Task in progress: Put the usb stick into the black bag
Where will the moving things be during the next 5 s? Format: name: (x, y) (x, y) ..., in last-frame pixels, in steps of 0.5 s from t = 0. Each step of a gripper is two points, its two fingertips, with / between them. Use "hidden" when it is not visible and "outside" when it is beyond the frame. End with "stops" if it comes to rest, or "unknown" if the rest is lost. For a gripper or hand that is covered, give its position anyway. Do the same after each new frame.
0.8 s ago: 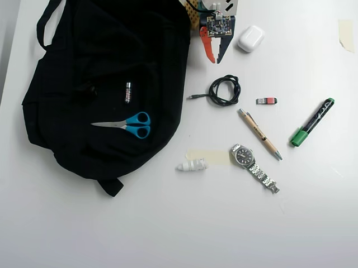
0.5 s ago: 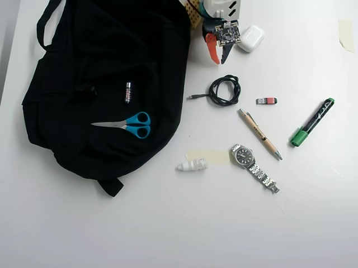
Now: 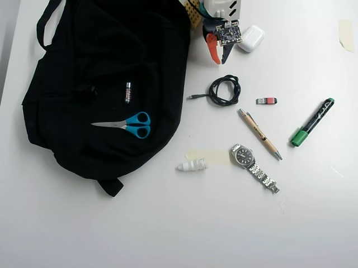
orange and dark blue gripper: (219, 64)/(223, 64) (227, 52)/(231, 52) (240, 51)/(245, 52) (255, 60)/(259, 63) (255, 62)/(259, 64) (253, 71)/(255, 68) (251, 80)/(252, 73) (258, 91)/(259, 82) (271, 103)/(272, 95) (281, 103)/(282, 94) (281, 105)/(281, 95)

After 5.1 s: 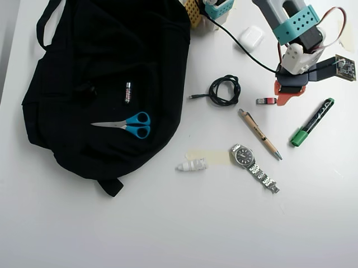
red and silver usb stick: (267, 101) (267, 101) (267, 101) (267, 101) (275, 96) (284, 90) (237, 101) (144, 81) (105, 69) stops
orange and dark blue gripper: (280, 106)/(280, 95) (279, 113)/(279, 99) (272, 111)/(274, 98) (270, 109)/(271, 98) (278, 104)/(280, 93) (286, 98)/(289, 89) (233, 107)/(241, 104) (141, 82)/(147, 84) (105, 44)/(115, 53) (190, 58)/(195, 60) (207, 63)/(211, 64)

